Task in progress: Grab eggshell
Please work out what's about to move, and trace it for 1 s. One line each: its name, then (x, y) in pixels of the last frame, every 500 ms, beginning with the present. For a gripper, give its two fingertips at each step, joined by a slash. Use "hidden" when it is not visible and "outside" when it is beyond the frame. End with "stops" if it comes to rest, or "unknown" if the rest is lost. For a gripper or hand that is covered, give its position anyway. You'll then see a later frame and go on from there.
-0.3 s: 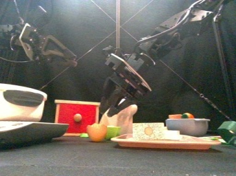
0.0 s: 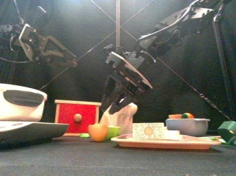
right gripper: (111, 113)/(103, 111) (175, 99)/(167, 98) (180, 111)/(174, 112)

